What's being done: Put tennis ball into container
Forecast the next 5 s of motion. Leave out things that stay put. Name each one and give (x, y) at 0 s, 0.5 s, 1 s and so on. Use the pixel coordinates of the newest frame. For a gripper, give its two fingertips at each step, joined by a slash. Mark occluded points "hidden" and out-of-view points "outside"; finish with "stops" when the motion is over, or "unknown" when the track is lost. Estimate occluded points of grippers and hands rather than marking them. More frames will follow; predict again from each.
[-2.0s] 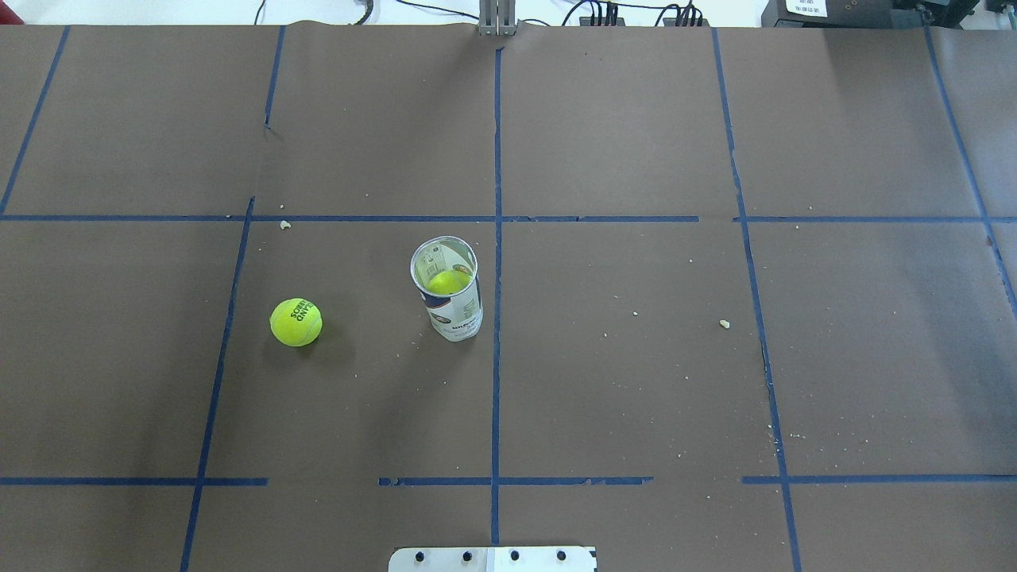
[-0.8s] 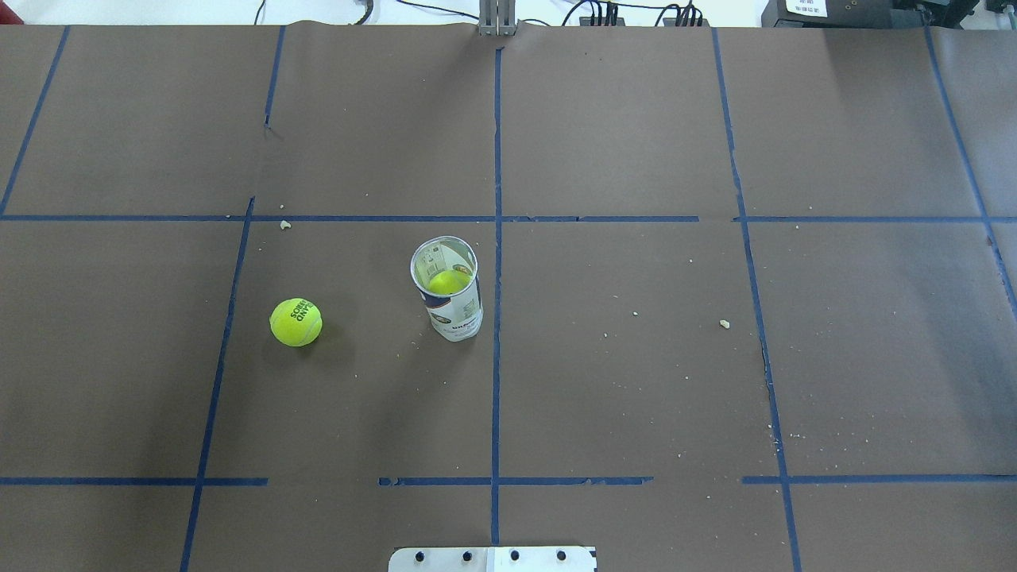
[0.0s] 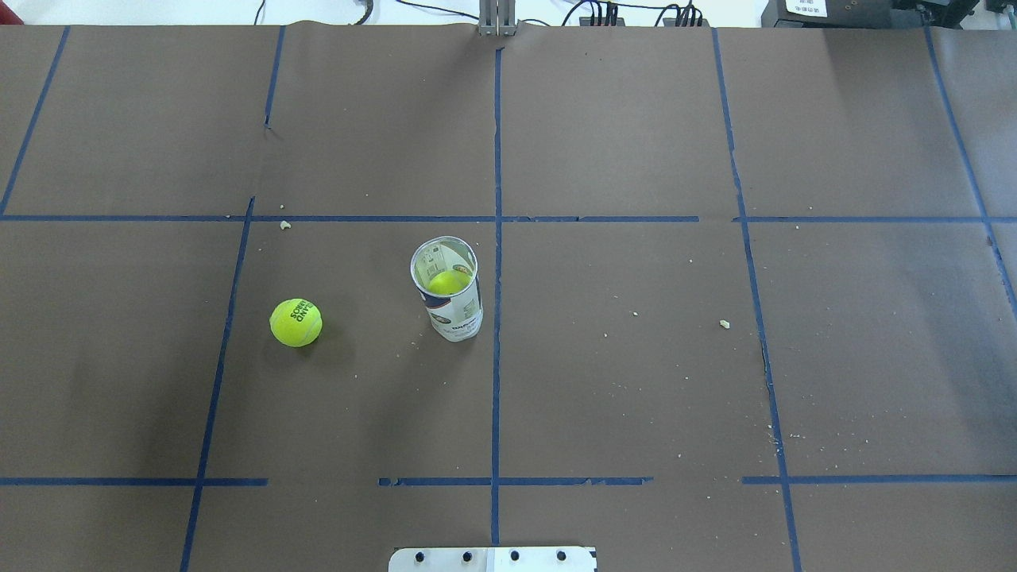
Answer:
yellow tennis ball: (296, 323) (296, 323) (296, 323) (296, 323) (296, 323) (296, 323) (296, 323) (300, 319) (320, 290) (369, 243) (429, 258)
robot's left gripper: outside (88, 231)/(146, 223) (231, 268)/(293, 254) (262, 295)/(324, 277) (261, 312)/(321, 295) (262, 325)/(322, 309) (264, 327)/(323, 313) (274, 327)/(319, 315) (292, 297)/(336, 278) (351, 250)/(394, 216) (416, 281)/(459, 247)

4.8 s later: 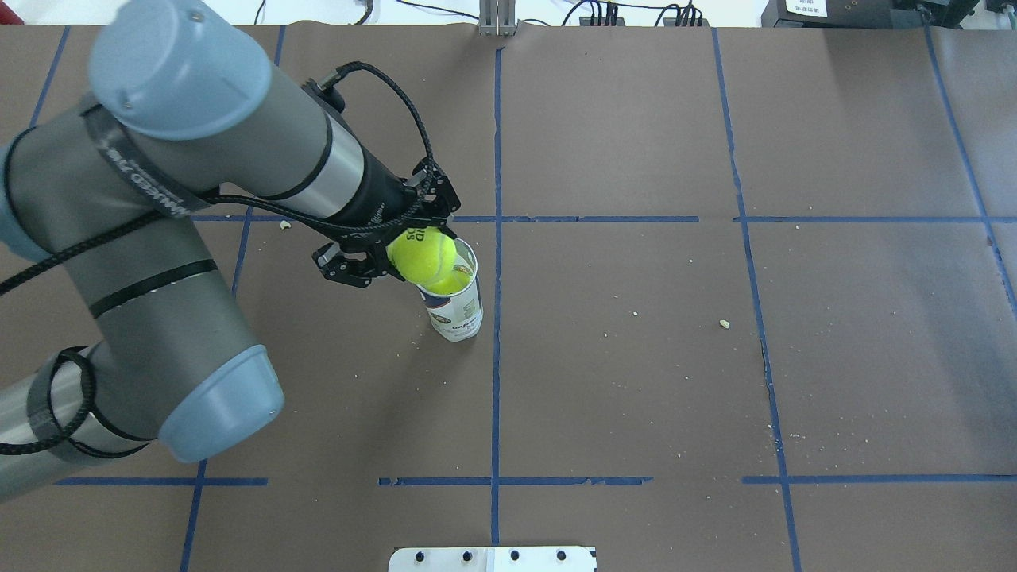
yellow tennis ball: (423, 253) (438, 265) (438, 257) (438, 253) (443, 264) (447, 275) stops
robot's left gripper: (400, 268)/(443, 233) (420, 284)/(462, 251) (416, 271)/(457, 238) (417, 267)/(458, 235) (406, 271)/(467, 225) (345, 235)/(411, 196) (60, 171)/(134, 169) outside outside outside outside

